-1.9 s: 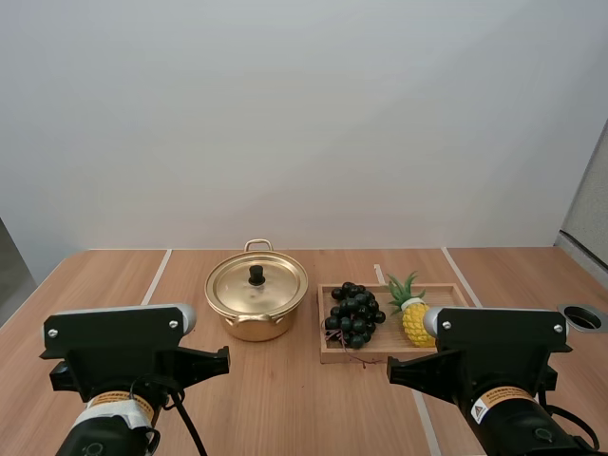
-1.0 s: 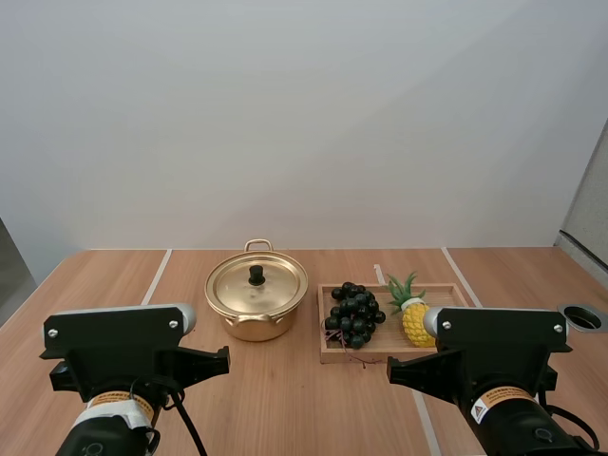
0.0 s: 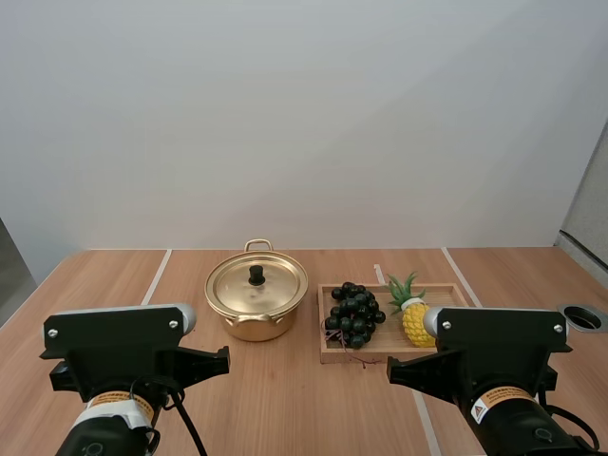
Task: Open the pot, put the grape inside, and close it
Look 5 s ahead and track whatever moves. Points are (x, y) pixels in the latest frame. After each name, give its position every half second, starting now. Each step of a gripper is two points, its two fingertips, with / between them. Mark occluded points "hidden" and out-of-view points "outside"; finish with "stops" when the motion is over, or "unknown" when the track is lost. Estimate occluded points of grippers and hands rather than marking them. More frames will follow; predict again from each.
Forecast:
robot's left gripper: (165, 327)/(165, 327) (165, 327)/(165, 327) (165, 326)/(165, 326) (157, 275)/(157, 275) (108, 172)/(108, 172) outside outside outside outside outside/(193, 4) (193, 128)/(240, 145)
robot's right gripper: (445, 340)/(445, 340) (445, 340)/(445, 340) (445, 340)/(445, 340) (447, 276)/(447, 276) (473, 205)/(473, 205) outside outside outside outside outside outside

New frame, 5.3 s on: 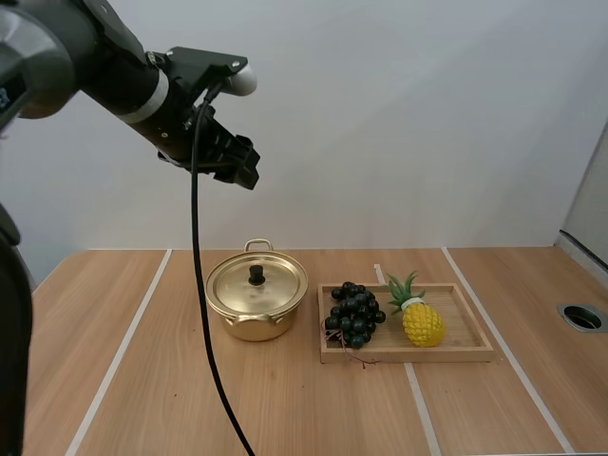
gold pot lid with black knob: (257, 283) (257, 283) (257, 283) (257, 283) (257, 283) (257, 283) (257, 282) (257, 259) (252, 176) (246, 101) hidden
robot's left gripper: (213, 170)/(253, 184) (235, 223)/(270, 243) (243, 249)/(277, 267) (247, 251)/(279, 269) (246, 265)/(276, 283) (247, 266)/(276, 284) (249, 270)/(274, 285) (256, 266)/(267, 272) (250, 163)/(263, 171) (218, 2)/(239, 14) outside
robot's right gripper: outside outside outside outside outside outside outside outside outside outside (423, 24)/(489, 18)

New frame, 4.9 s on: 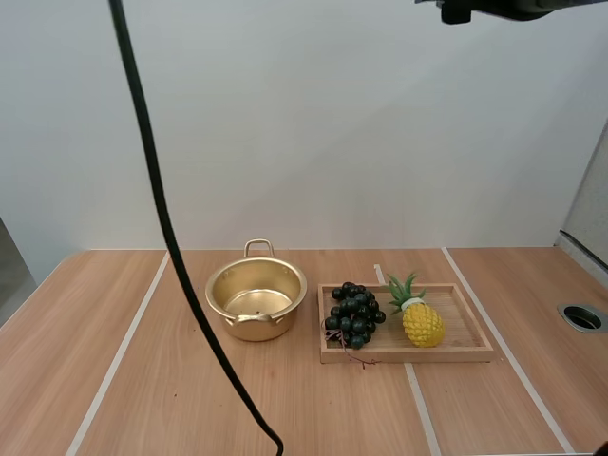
bunch of dark grapes: (353, 315) (353, 315) (353, 315) (353, 315) (353, 316) (353, 316) (353, 317) (354, 317) (354, 316) (354, 315) (355, 272)
robot's right gripper: outside (360, 128)/(407, 134) (316, 194)/(359, 193) (321, 269)/(364, 268) (322, 287)/(363, 287) (338, 288)/(379, 286) (336, 296)/(377, 295) (336, 308)/(375, 307) (336, 311)/(375, 310) (342, 311)/(369, 310) (346, 256)/(370, 255)

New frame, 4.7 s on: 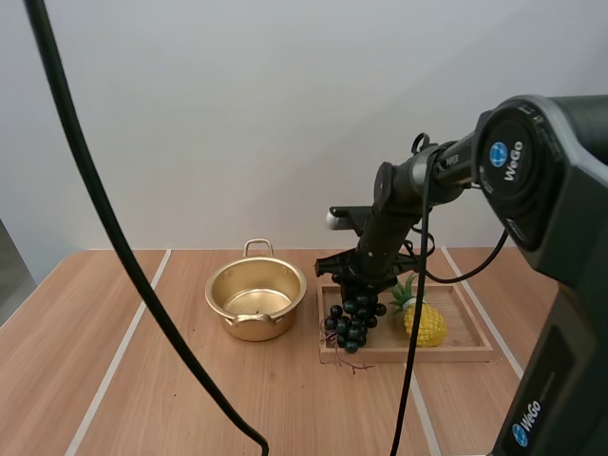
bunch of dark grapes: (354, 314) (356, 244) (314, 199) (269, 211) (254, 233) (257, 260) (260, 278) (262, 291) stops
robot's right gripper: (343, 297)/(369, 296) (347, 227)/(371, 225) (315, 160)/(338, 157) (241, 186)/(262, 180) (241, 214)/(258, 207) (243, 242)/(258, 236) (249, 271)/(260, 265) (250, 290)/(260, 285) (250, 295)/(260, 291) (252, 299)/(261, 294) (244, 306)/(272, 292)

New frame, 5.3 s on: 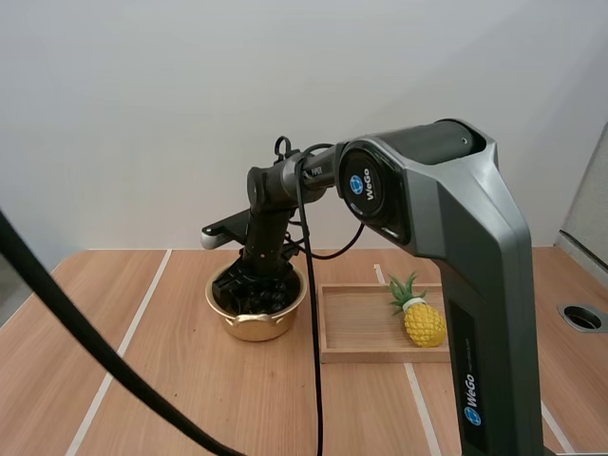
gold pot lid with black knob: hidden hidden hidden hidden hidden hidden hidden hidden hidden (235, 74) (250, 172)
robot's left gripper: outside outside outside outside outside outside outside outside outside (224, 60)/(243, 70) (246, 160)/(260, 169)
robot's right gripper: (239, 312)/(271, 294) (237, 291)/(270, 273) (235, 264)/(271, 247) (229, 224)/(268, 208) (270, 125)/(317, 109) (370, 19)/(434, 4) outside outside outside outside outside

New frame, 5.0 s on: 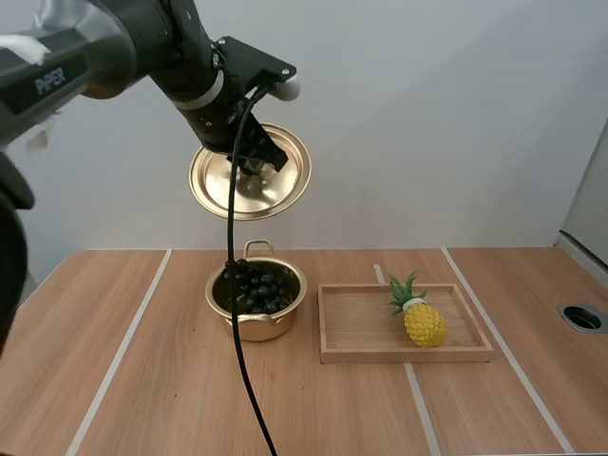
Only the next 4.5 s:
gold pot lid with black knob: (250, 172) (257, 218) (257, 249) (255, 271) (256, 272) (257, 278) stops
robot's left gripper: (246, 160)/(260, 169) (260, 208)/(272, 216) (250, 238)/(261, 244) (254, 257)/(264, 263) (254, 263)/(264, 269) (254, 269)/(264, 274) (253, 276)/(263, 282) (252, 277)/(262, 283) (239, 275)/(266, 290) (232, 262)/(259, 279)

